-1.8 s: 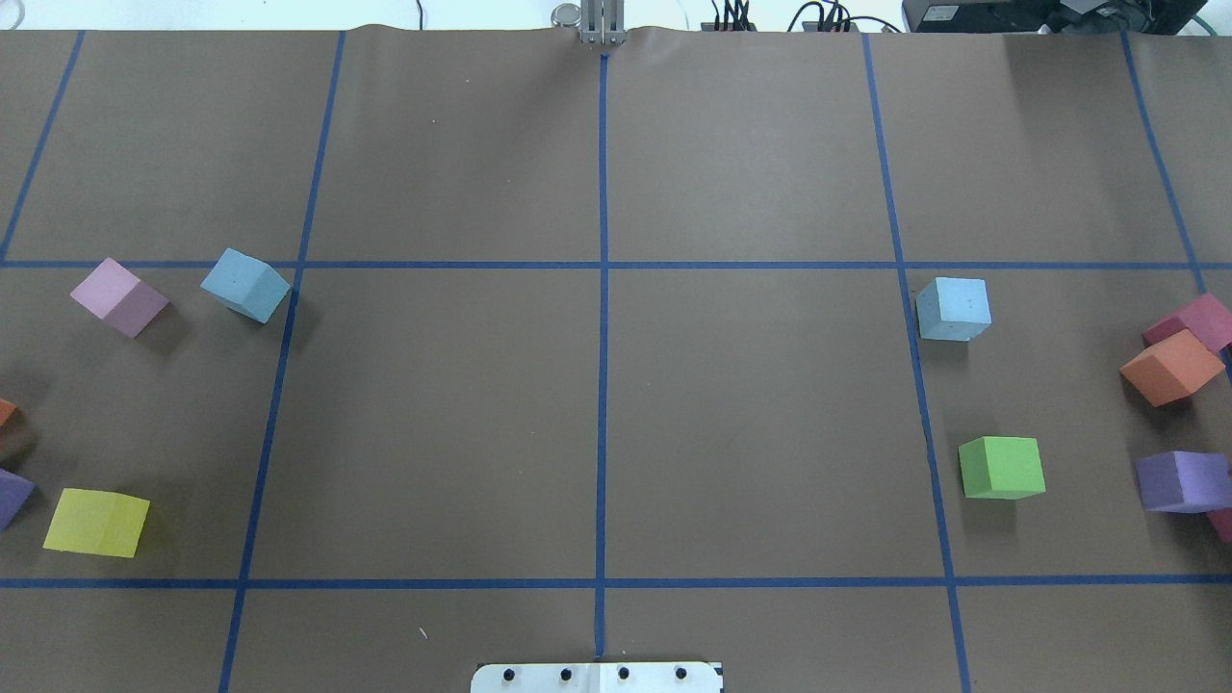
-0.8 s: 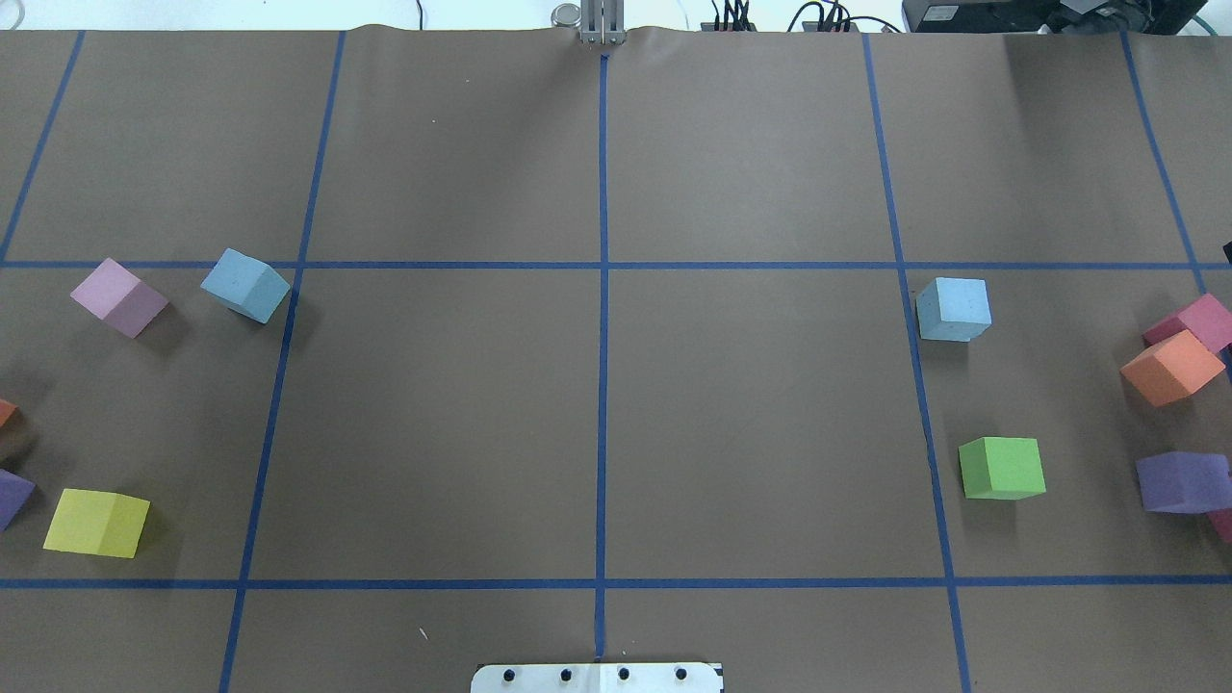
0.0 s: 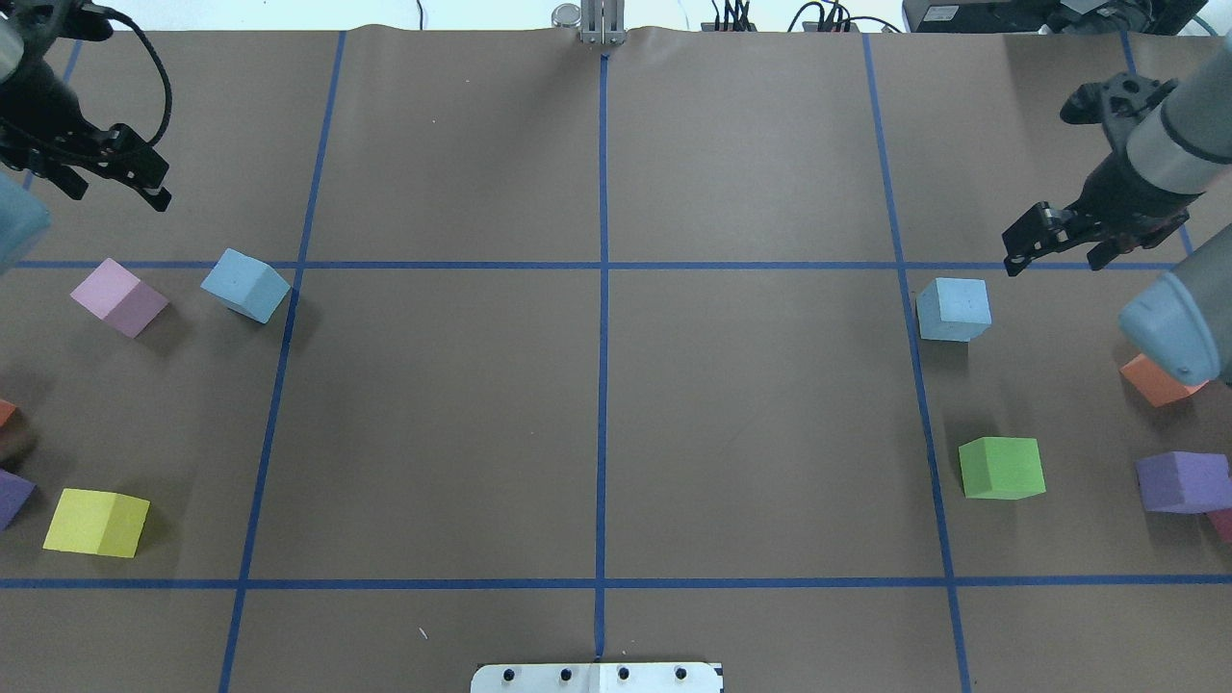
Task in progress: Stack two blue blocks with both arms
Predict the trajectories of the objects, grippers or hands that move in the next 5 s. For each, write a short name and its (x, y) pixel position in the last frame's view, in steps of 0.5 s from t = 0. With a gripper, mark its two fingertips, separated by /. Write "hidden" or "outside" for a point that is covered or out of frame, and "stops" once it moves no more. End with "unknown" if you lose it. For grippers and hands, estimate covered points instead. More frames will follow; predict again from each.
light blue block: (246, 285) (246, 285) (246, 285) (246, 285) (246, 285) (246, 285) (246, 285) (246, 286) (246, 287) (260, 286) (274, 277)
light blue block: (953, 308) (953, 308) (953, 308) (953, 308) (953, 308) (959, 309) (964, 310) (946, 307) (907, 299) (864, 323) hidden
robot's left gripper: (84, 194)/(162, 205) (154, 215)/(224, 225) (180, 224)/(247, 239) (196, 238)/(260, 253) (199, 244)/(262, 258) (200, 249)/(264, 263) (207, 264)/(269, 279) (212, 273)/(274, 290) (224, 279)/(282, 296) (241, 282)/(280, 292) (255, 272)/(294, 278)
robot's right gripper: (1014, 269)/(1091, 263) (959, 273)/(1031, 268) (931, 273)/(1000, 271) (924, 279)/(993, 278) (927, 299)/(995, 295) (931, 311)/(995, 306) (932, 314)/(989, 310) (919, 308)/(970, 303) (877, 283)/(928, 280) (783, 262)/(837, 263) (725, 263)/(780, 265)

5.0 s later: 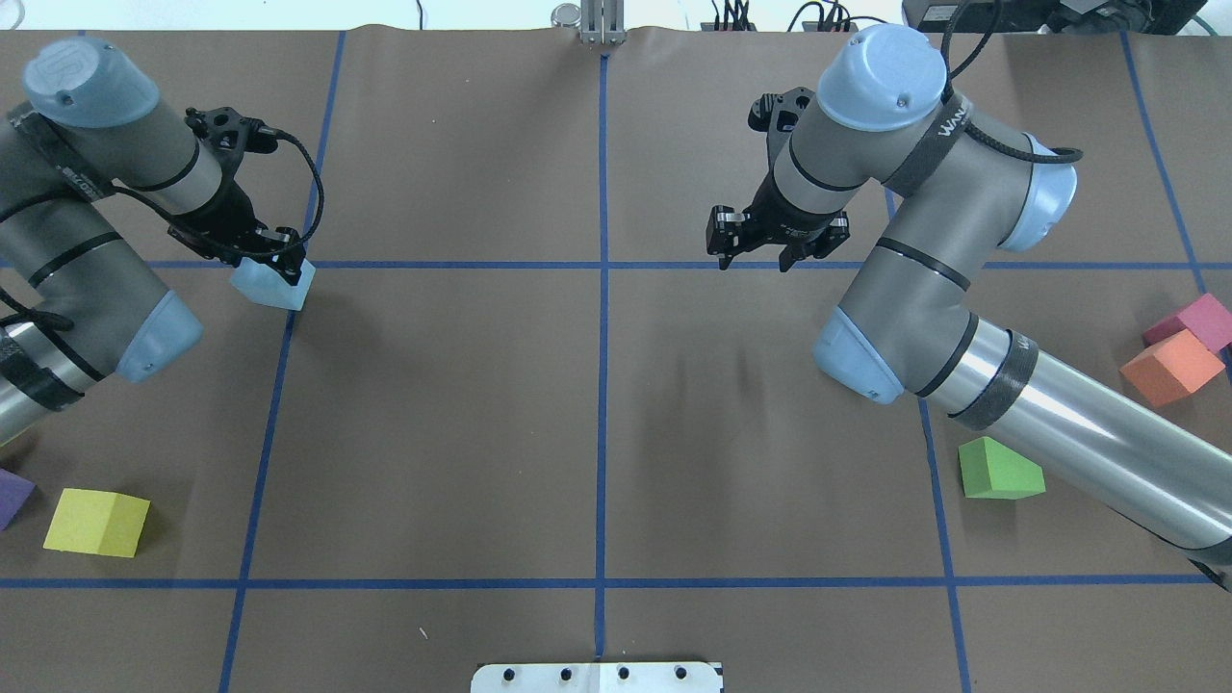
robot's left gripper: (255, 272)/(294, 279) (271, 260)/(313, 264) (273, 258)/(315, 262) (271, 255)/(313, 259) stops
robot's right gripper: (725, 263)/(780, 265) (745, 269)/(799, 267) (815, 281)/(874, 259) (831, 295)/(885, 265) (815, 319)/(867, 285) (828, 311)/(877, 274) (834, 317)/(881, 278) (836, 330)/(883, 291) (842, 343)/(885, 307) (848, 355)/(888, 321) (850, 346)/(879, 321)

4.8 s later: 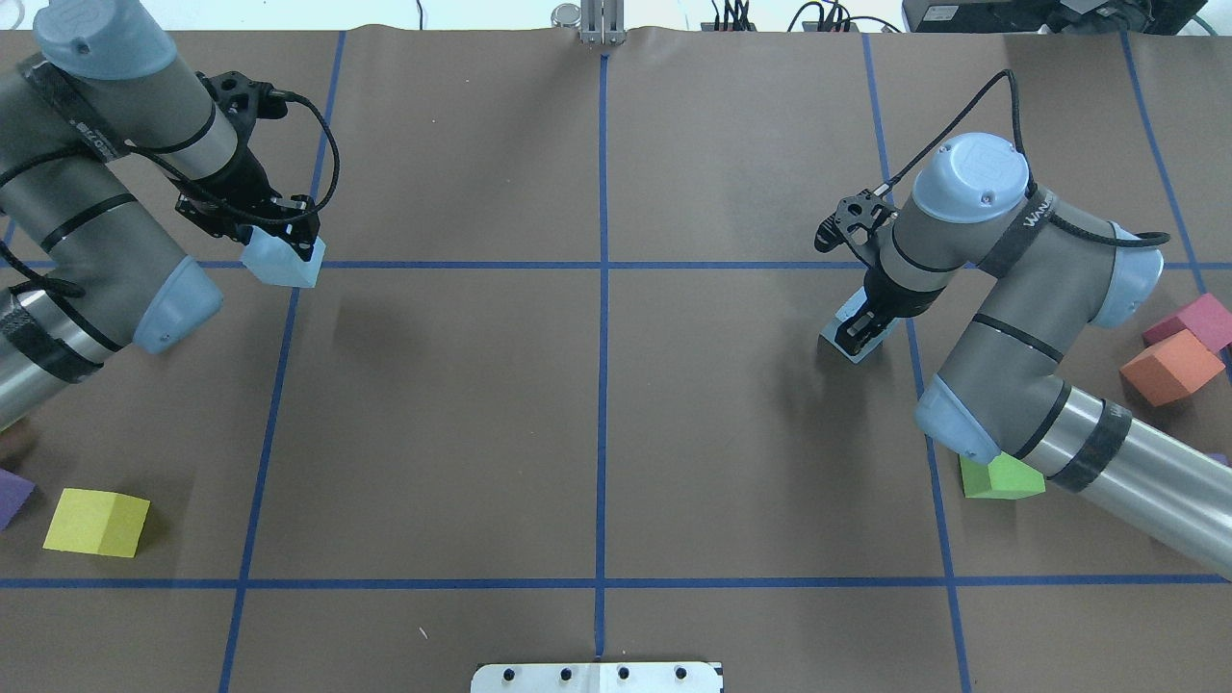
light blue block: (283, 256) (282, 254) (280, 251) (279, 248) (279, 248) (279, 248) (279, 248) (279, 248) (283, 245) (299, 237) (372, 212)
light blue block: (860, 323) (841, 305) (798, 287) (712, 277) (647, 289) (610, 305) (599, 325) stops
robot's left gripper: (264, 251)/(306, 255) (264, 250)/(306, 254) (262, 245)/(304, 249) (261, 243)/(304, 247) (261, 244)/(304, 247) (261, 244)/(304, 247) (261, 244)/(303, 248) (261, 244)/(303, 248) (261, 244)/(303, 248) (275, 233)/(319, 234) (358, 211)/(404, 208)
robot's right gripper: (851, 349)/(880, 324) (845, 338)/(873, 313) (785, 303)/(820, 284) (690, 288)/(733, 282) (620, 297)/(664, 297) (588, 313)/(632, 314) (580, 336)/(622, 337) (577, 341)/(620, 342) (566, 339)/(636, 340) (573, 299)/(646, 302) (670, 226)/(745, 231)

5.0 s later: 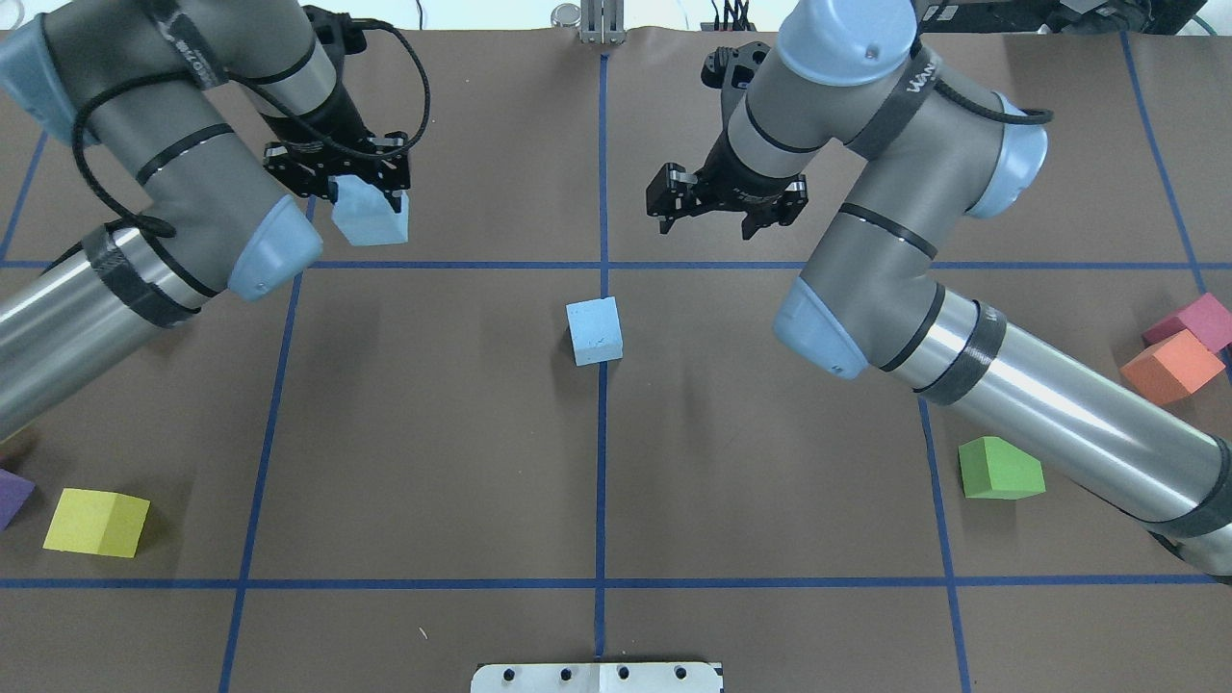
light blue block: (370, 212) (457, 233) (545, 255) (572, 274) (582, 292) (585, 300) stops
robot's left gripper: (355, 211)/(400, 208) (487, 231)/(532, 226) (535, 251)/(580, 248) (552, 274)/(596, 271) (558, 285)/(603, 281) (562, 297)/(607, 293) (562, 298)/(613, 295) (553, 294)/(629, 289) (528, 247)/(605, 244) (385, 170)/(464, 171) (103, 75)/(185, 99)
robot's right gripper: (668, 227)/(743, 232) (721, 201)/(795, 204) (731, 200)/(805, 202) (741, 199)/(814, 200) (743, 198)/(816, 199) (749, 200)/(822, 201) (751, 202)/(824, 202) (753, 202)/(826, 202) (796, 195)/(868, 186) (913, 171)/(987, 171) (1087, 205)/(1164, 209)

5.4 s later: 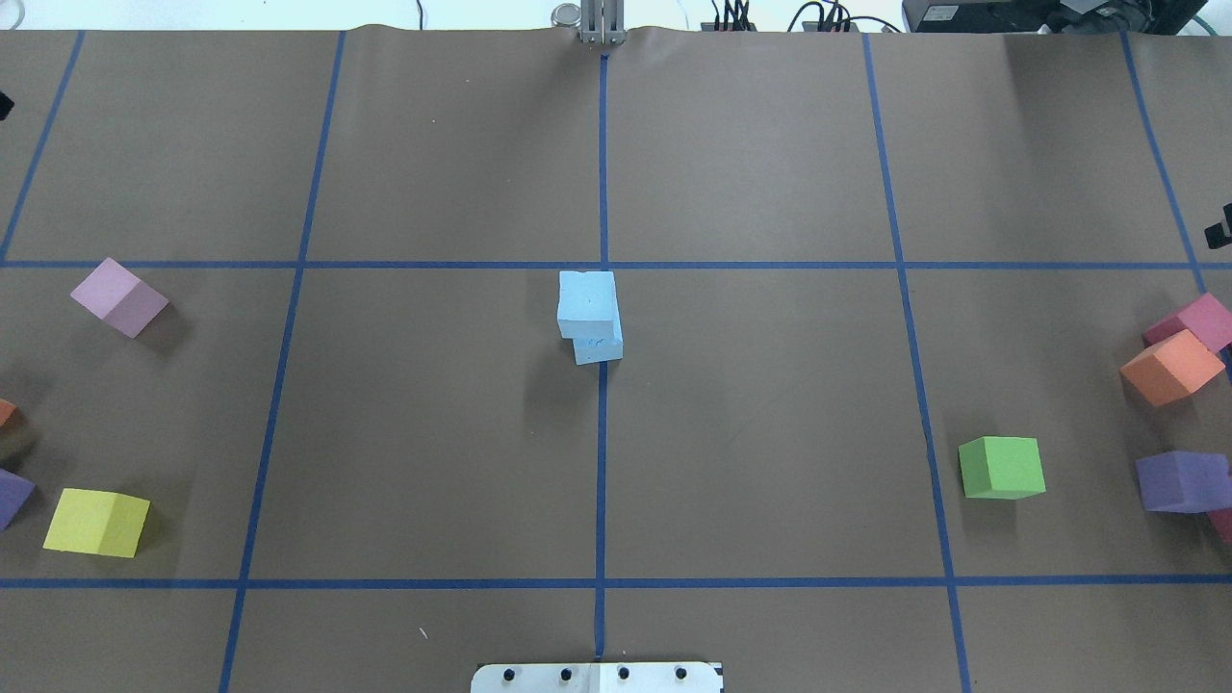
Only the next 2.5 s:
robot's left gripper: outside/(2, 114) outside outside outside outside outside
robot's right gripper: (1212, 239)/outside outside outside stops

